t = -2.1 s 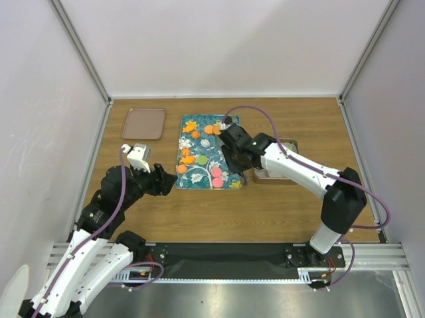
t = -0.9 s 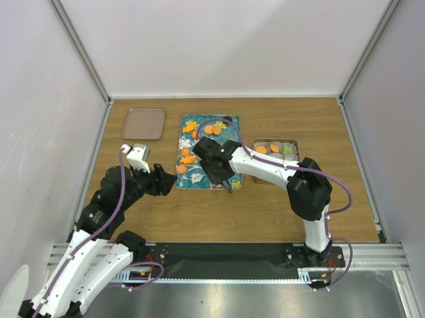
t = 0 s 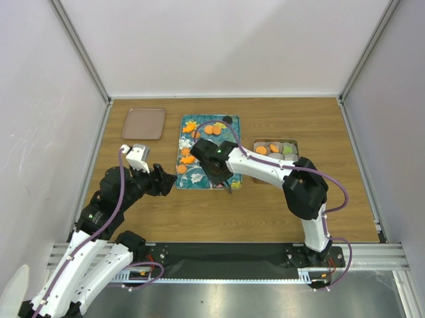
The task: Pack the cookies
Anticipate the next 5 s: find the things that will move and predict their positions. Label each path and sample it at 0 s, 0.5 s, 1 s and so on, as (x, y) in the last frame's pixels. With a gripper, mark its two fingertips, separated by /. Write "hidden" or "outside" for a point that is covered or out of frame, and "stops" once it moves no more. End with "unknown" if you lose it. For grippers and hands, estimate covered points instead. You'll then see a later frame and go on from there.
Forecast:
metal tongs: (216, 174) (228, 168) (276, 179) (283, 183) (281, 183) (274, 177) (247, 166) (211, 177) (199, 181) (200, 182) (218, 179)
robot's left gripper: (162, 173)/(176, 176) (162, 173)/(176, 176) (161, 173)/(176, 176) (161, 173)/(176, 176) (161, 173)/(176, 176) (161, 173)/(176, 176) (160, 172)/(174, 176) (152, 172)/(167, 174) stops
robot's right gripper: (218, 183)/(224, 179) (227, 175)/(234, 172) (273, 183)/(281, 183) (279, 189)/(287, 189) (276, 188)/(286, 189) (276, 188)/(286, 188) (226, 171)/(237, 168) (200, 194)/(209, 187) (200, 193)/(208, 188) (201, 194)/(209, 189) (207, 187)/(213, 184)

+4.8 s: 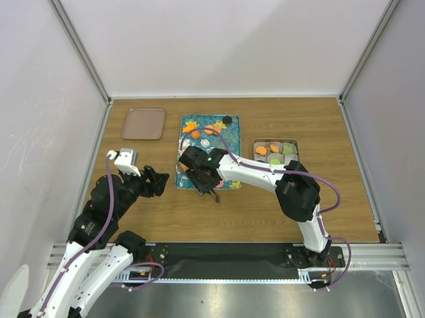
metal tongs: (200, 182) (239, 176) (276, 175) (294, 177) (292, 179) (292, 179) (263, 165) (233, 149) (227, 144) (230, 143) (232, 143)
robot's right gripper: (203, 193)/(209, 189) (225, 183)/(232, 180) (281, 178)/(288, 179) (291, 184)/(298, 186) (288, 186)/(295, 188) (286, 186)/(296, 188) (263, 164)/(274, 165) (223, 157)/(233, 155) (225, 152)/(234, 151) (227, 153)/(235, 152) (230, 154)/(239, 153)

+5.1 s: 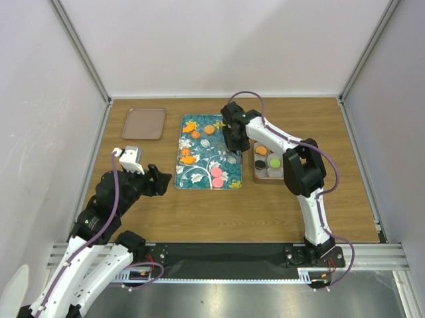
metal tongs: (232, 142) (232, 140) (231, 139) (231, 137) (233, 133) (247, 140) (269, 161) (277, 180) (274, 186) stops
robot's right gripper: (231, 154)/(239, 152) (230, 153)/(239, 151) (230, 153)/(238, 150) (231, 151)/(238, 149) (233, 147)/(239, 145) (240, 150)/(247, 148) (271, 170)/(279, 170) (275, 193)/(283, 192) (272, 195)/(279, 194) stops

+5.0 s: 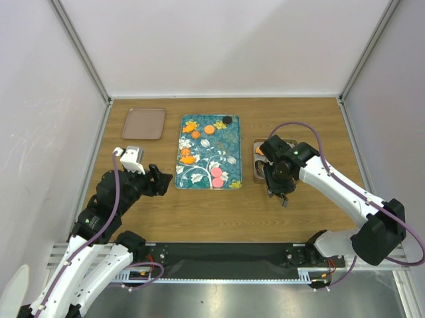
metal tongs: (273, 186) (273, 186) (273, 186) (273, 186) (265, 174) (203, 152) (151, 184) (148, 185) stops
robot's left gripper: (155, 173)/(171, 175) (155, 173)/(171, 175) (155, 173)/(171, 175) (155, 173)/(171, 175) (155, 172)/(171, 175) (118, 145)/(136, 146) (115, 143)/(134, 143) (117, 145)/(136, 144) (117, 145)/(136, 144) (110, 136)/(132, 132) (121, 108)/(138, 98)
robot's right gripper: (271, 196)/(279, 195) (270, 196)/(280, 195) (270, 196)/(280, 195) (270, 196)/(280, 195) (264, 186)/(274, 185) (187, 158)/(195, 156) (152, 190)/(161, 184) (149, 193)/(161, 184) (145, 196)/(160, 184) (156, 187)/(172, 175) (194, 160)/(214, 153)

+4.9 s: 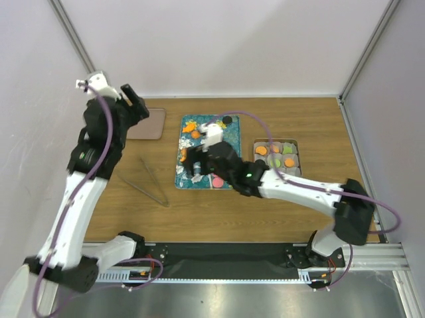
rose-gold tin lid: (144, 124) (144, 124) (144, 124) (144, 124) (144, 124) (146, 123) (150, 125) (151, 120) (152, 114) (175, 122) (203, 136)
robot's left gripper: (121, 108)/(141, 99) (126, 122)/(133, 113) (128, 132)/(132, 124) (129, 139)/(132, 132) (130, 142)/(133, 135) (129, 139)/(131, 135) (129, 137)/(130, 136) (130, 136)/(130, 136) (127, 121)/(127, 121) (154, 134)/(154, 134) (176, 139)/(176, 139)
robot's right gripper: (184, 162)/(204, 154) (235, 149)/(254, 148) (241, 154)/(259, 153) (241, 155)/(259, 154) (242, 155)/(259, 155) (244, 154)/(261, 154) (243, 156)/(259, 156) (240, 159)/(256, 160) (233, 154)/(248, 156) (223, 134)/(235, 138) (229, 123)/(240, 125)

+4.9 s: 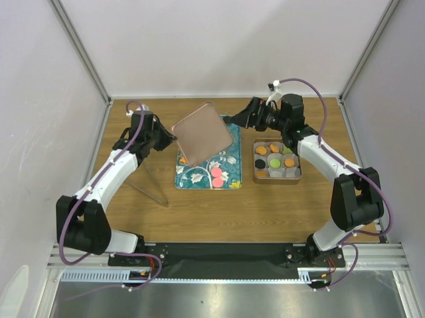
rose-gold tin lid: (202, 134) (214, 148) (222, 151) (227, 143) (231, 133) (233, 132) (234, 136) (234, 133) stops
robot's left gripper: (175, 138)/(175, 138) (187, 144)/(187, 144) (197, 145)/(197, 145) (190, 137)/(206, 137) (212, 155)/(231, 170) (232, 158)/(243, 173) (232, 143)/(242, 154) (237, 145)/(241, 150) (240, 146)/(241, 148) (233, 137)/(243, 148) (226, 130)/(243, 145)
robot's right gripper: (230, 120)/(242, 122) (222, 142)/(233, 142) (228, 148)/(231, 148) (236, 144)/(237, 145) (239, 130)/(240, 130) (241, 129)/(242, 130) (242, 134)/(243, 135) (241, 131)/(242, 132) (242, 130)/(243, 130) (242, 131)/(243, 131) (242, 127)/(243, 128)

